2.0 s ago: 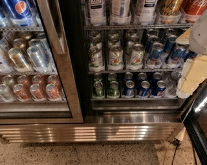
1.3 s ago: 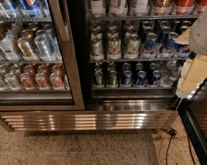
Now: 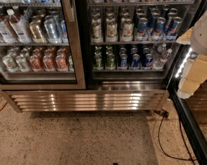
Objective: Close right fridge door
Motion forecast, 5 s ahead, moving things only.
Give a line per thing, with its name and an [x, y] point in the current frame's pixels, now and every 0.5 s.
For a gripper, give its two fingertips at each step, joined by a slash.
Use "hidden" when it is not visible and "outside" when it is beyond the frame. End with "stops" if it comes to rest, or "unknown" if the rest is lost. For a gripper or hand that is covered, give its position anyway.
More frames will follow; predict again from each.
steel-framed glass fridge door: [194, 97] [193, 86] [178, 73] [157, 60] [136, 47] [112, 48] [112, 52] [104, 56] [105, 58] stops
robot gripper: [177, 41]/[182, 96] [176, 41]/[181, 96] [176, 41]/[181, 96] [176, 41]/[181, 96] [175, 41]/[181, 96] [177, 41]/[182, 96] [177, 41]/[183, 96] [176, 41]/[182, 96] [174, 43]/[180, 95] [172, 46]/[178, 91] [170, 53]/[174, 84]

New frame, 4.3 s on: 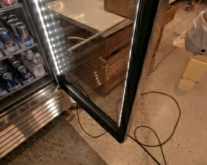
steel-framed glass fridge door: [105, 58] [105, 58] [105, 58] [105, 58] [105, 58] [106, 58] [112, 58] [126, 59] [144, 61] [144, 58] [146, 56]
robot gripper: [173, 44]/[179, 93] [171, 51]/[175, 87] [168, 58]/[171, 80] [167, 65]/[169, 73] [167, 68]/[169, 70] [164, 64]/[166, 66] [159, 59]/[161, 62] [155, 56]/[157, 58] stops

